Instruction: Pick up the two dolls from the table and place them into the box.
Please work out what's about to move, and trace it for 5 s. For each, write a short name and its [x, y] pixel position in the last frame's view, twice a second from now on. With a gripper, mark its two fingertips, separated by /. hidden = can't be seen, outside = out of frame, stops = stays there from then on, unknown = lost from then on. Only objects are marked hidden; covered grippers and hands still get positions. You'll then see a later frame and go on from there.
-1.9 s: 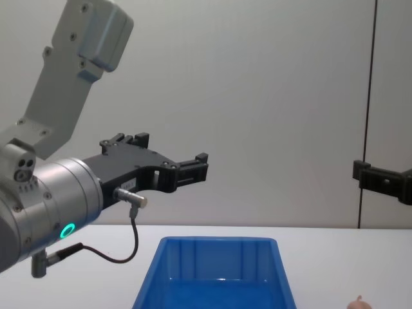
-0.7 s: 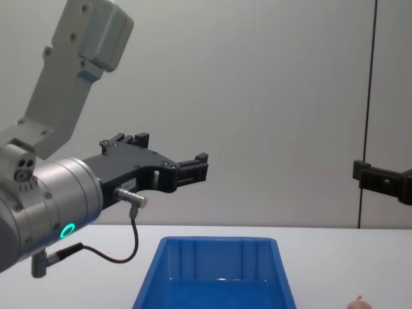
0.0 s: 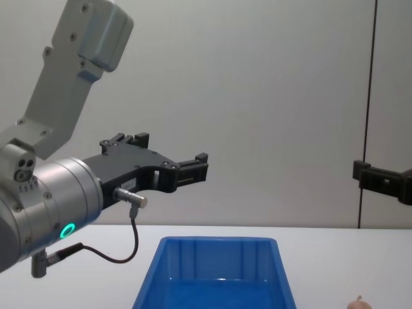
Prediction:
brown toy lion: hidden hidden hidden hidden hidden hidden hidden [409, 248] [397, 228] [345, 200] [248, 278]
right gripper: [357, 170]/[411, 158] [366, 185]/[411, 172] [389, 223]/[411, 209] outside outside outside outside outside [382, 235]/[404, 225] [336, 214]/[358, 203] [250, 210]/[286, 190]

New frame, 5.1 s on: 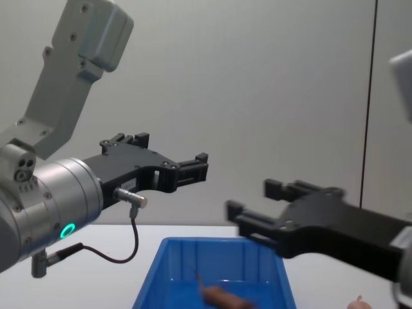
brown toy lion: [227, 299] [211, 290] [208, 288] stops
pink toy pig: [359, 305] [359, 305] [359, 305] [359, 305] [359, 305] hidden hidden [359, 305] [353, 303] [342, 268] [281, 284]
right gripper: [232, 211]/[270, 189] [195, 221]/[246, 193] [218, 224]/[273, 199] [270, 238]/[327, 217] [315, 266]/[377, 246] [334, 292]/[397, 270] outside outside outside [334, 286]/[359, 277] [289, 262]/[324, 250]

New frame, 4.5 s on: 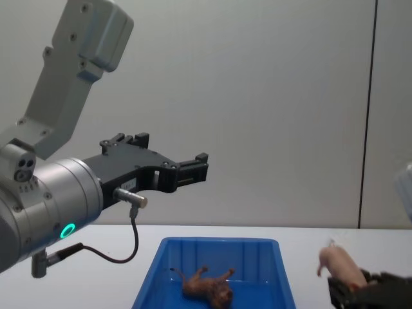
pink toy pig: [342, 268] [281, 284] [219, 300] [194, 306] stops
left gripper: [203, 165]/[144, 142] [203, 165]/[144, 142] [203, 165]/[144, 142] [203, 165]/[144, 142] [197, 167]/[137, 145] [187, 171]/[126, 150] [169, 181]/[106, 163] [125, 221]/[57, 210] [99, 265]/[29, 257] outside outside
right gripper: [334, 286]/[359, 277] [289, 262]/[324, 250] [245, 238]/[289, 223] [244, 227]/[298, 212] [282, 225]/[338, 210] [325, 221]/[379, 208] [361, 219]/[411, 206] [367, 217]/[411, 205] stops

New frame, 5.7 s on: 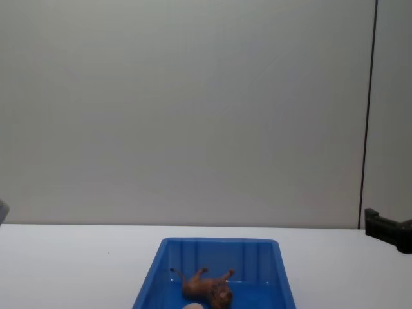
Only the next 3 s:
blue toy: hidden hidden hidden [118, 224] [161, 226] [173, 306] hidden
left gripper: outside outside outside [126, 216]/[107, 211] [178, 197]/[158, 190] [235, 197]/[201, 181] [261, 200]/[215, 178]

